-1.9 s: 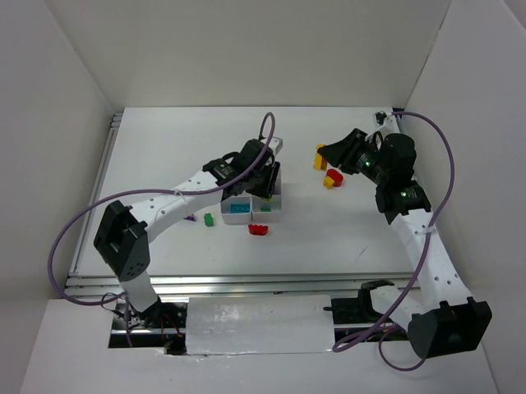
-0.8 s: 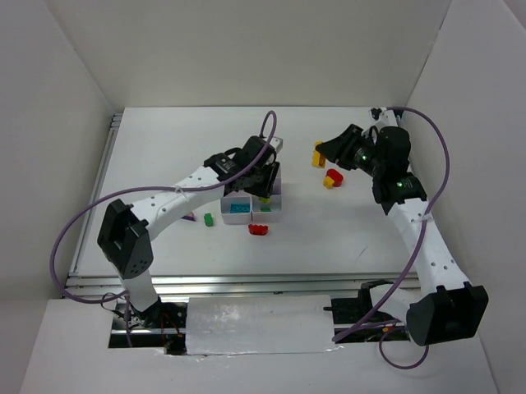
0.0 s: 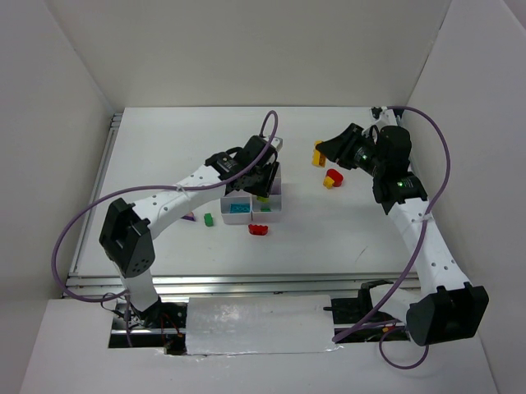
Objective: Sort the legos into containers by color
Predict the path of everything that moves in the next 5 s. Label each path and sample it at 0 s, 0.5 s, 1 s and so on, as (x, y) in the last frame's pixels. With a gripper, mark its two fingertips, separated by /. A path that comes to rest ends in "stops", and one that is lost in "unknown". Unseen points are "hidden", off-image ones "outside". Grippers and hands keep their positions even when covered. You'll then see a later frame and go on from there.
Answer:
lime green brick: (263, 198) (262, 195) (262, 183) (260, 166) hidden hidden hidden hidden hidden hidden hidden
long yellow brick: (319, 154) (319, 154) (319, 154) (320, 153) (318, 155) (314, 160) (310, 165) (308, 168) (305, 169) (296, 172) (243, 175)
robot's left gripper: (259, 188)/(269, 192) (259, 185)/(269, 189) (259, 175)/(269, 179) (251, 151)/(262, 153) (256, 146)/(267, 147) (256, 168)/(267, 168) (261, 163)/(272, 163) (261, 164)/(272, 164) (257, 165)/(277, 165) (222, 153)/(249, 147) (152, 163)/(179, 150)
robot's right gripper: (318, 146)/(325, 149) (318, 146)/(325, 149) (318, 146)/(325, 149) (319, 145)/(325, 149) (317, 147)/(324, 150) (311, 151)/(318, 154) (308, 158)/(314, 161) (304, 159)/(311, 162) (303, 160)/(310, 163) (287, 166)/(295, 168) (231, 171)/(238, 169)

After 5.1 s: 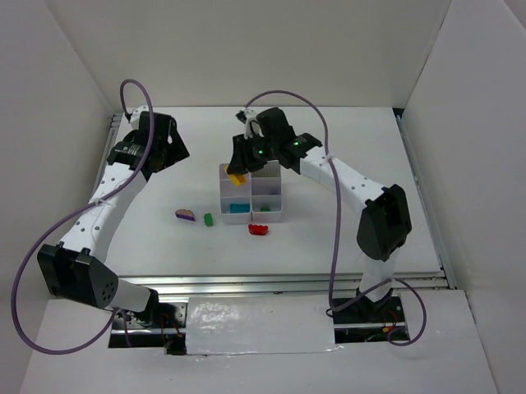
long yellow brick: (235, 175) (235, 188) (238, 188) (238, 188) (238, 189) (238, 188) (238, 187) (238, 188) (237, 193) stops
robot's left gripper: (152, 165)/(179, 153) (152, 168)/(179, 157) (156, 170)/(183, 160) (159, 170)/(186, 161) (163, 169)/(189, 160) (166, 169)/(192, 161) (167, 169)/(194, 160) (169, 168)/(196, 160) (171, 170)/(197, 162) (165, 166)/(192, 157) (163, 164)/(190, 155)
robot's right gripper: (228, 172)/(236, 169) (228, 185)/(235, 181) (229, 186)/(236, 182) (228, 186)/(234, 181) (229, 188)/(234, 182) (231, 189)/(237, 182) (229, 184)/(234, 177) (230, 187)/(236, 178) (228, 185)/(237, 174) (264, 142)/(289, 137) (324, 164)/(347, 176)

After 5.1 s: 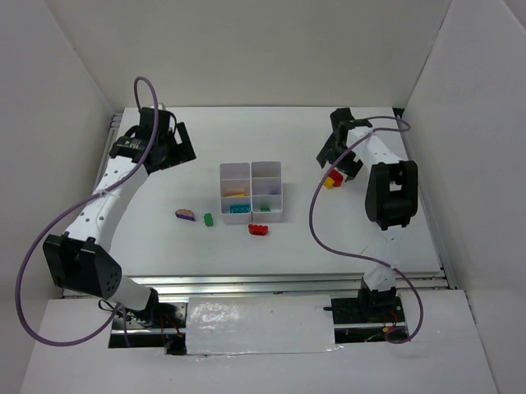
small yellow brick: (329, 182) (329, 182) (329, 182) (328, 183) (325, 162) (318, 142) hidden hidden (272, 145) hidden hidden
rounded red brick: (334, 177) (334, 177) (334, 177) (334, 178) (330, 158) (324, 138) (313, 132) (310, 133) (330, 148) (334, 152) (331, 154)
robot's left gripper: (163, 165)/(190, 156) (166, 168)/(193, 160) (171, 166)/(198, 158) (182, 156)/(208, 149) (257, 139)/(280, 143) (301, 142)/(318, 147) (306, 141)/(317, 144) (305, 144)/(312, 147) (261, 155)/(269, 158) (229, 176)/(240, 177) (228, 181)/(240, 182)
robot's right gripper: (325, 168)/(347, 181) (325, 174)/(344, 186) (326, 174)/(343, 185) (327, 176)/(341, 186) (328, 141)/(341, 158) (324, 125)/(335, 144) (307, 123)/(318, 142) (307, 124)/(319, 143) (329, 143)/(343, 160) (332, 147)/(346, 162) (328, 150)/(343, 165)

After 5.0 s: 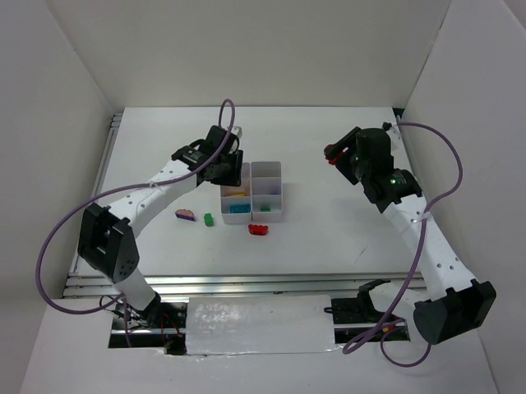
rounded red brick: (331, 154) (328, 156) (289, 162) (235, 159) (233, 163) (233, 166) (233, 166) (233, 166) (234, 176) stops
robot's left gripper: (228, 181)/(240, 182) (223, 185)/(244, 187) (178, 160)/(207, 154) (158, 174)/(186, 165) (153, 174)/(182, 164) (153, 174)/(182, 164) (153, 173)/(181, 164) (153, 172)/(181, 163) (153, 171)/(182, 161) (153, 171)/(181, 161) (158, 178)/(186, 168)
robot's right gripper: (328, 150)/(343, 165) (325, 151)/(339, 166) (281, 161)/(299, 171) (226, 159)/(245, 162) (225, 166)/(244, 168) (225, 167)/(244, 168) (225, 167)/(244, 168) (226, 167)/(245, 168) (224, 166)/(250, 167) (247, 186)/(277, 189) (246, 224)/(274, 224)

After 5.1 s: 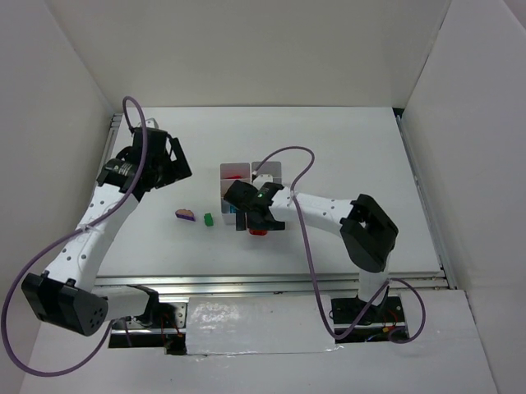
red studded curved brick: (258, 230) (258, 230) hidden hidden hidden hidden (233, 175) stops
robot's left gripper: (157, 181)/(186, 171) (157, 190)/(185, 180) (160, 191)/(188, 182) (156, 191)/(184, 182) (156, 191)/(184, 182) (159, 193)/(187, 185) (166, 196)/(194, 189) (184, 216)/(208, 208) (199, 217)/(216, 210) (200, 222)/(215, 215) (204, 222)/(210, 219)
robot's right gripper: (248, 227)/(275, 227) (245, 229)/(271, 229) (250, 228)/(269, 227) (239, 214)/(261, 214) (225, 167)/(246, 167) (229, 171)/(250, 170) (222, 166)/(250, 165) (253, 155)/(284, 157) (268, 174)/(297, 176) stops

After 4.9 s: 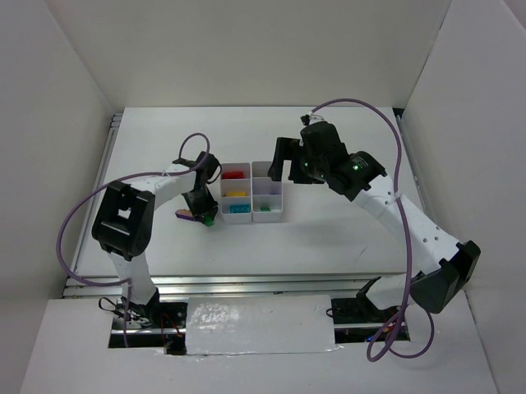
small dark green brick: (208, 220) (205, 209) hidden hidden (266, 199) (264, 203) (263, 204) (263, 203) (262, 203) (262, 205) (262, 208)
robot's left gripper: (204, 222)/(211, 219) (204, 191)/(210, 187) (264, 169)/(271, 169) (268, 186)/(275, 187) (263, 197)/(270, 198) (262, 199)/(268, 201) (261, 201)/(267, 202) (260, 200)/(267, 201) (259, 199)/(265, 201) (252, 198)/(273, 203) (206, 181)/(235, 179)
robot's right gripper: (271, 172)/(299, 174) (272, 168)/(301, 171) (320, 143)/(347, 157) (332, 151)/(357, 167) (331, 154)/(357, 169) (330, 154)/(355, 169) (329, 153)/(355, 168) (328, 153)/(354, 168) (327, 155)/(352, 169) (326, 155)/(352, 169) (323, 157)/(348, 171)

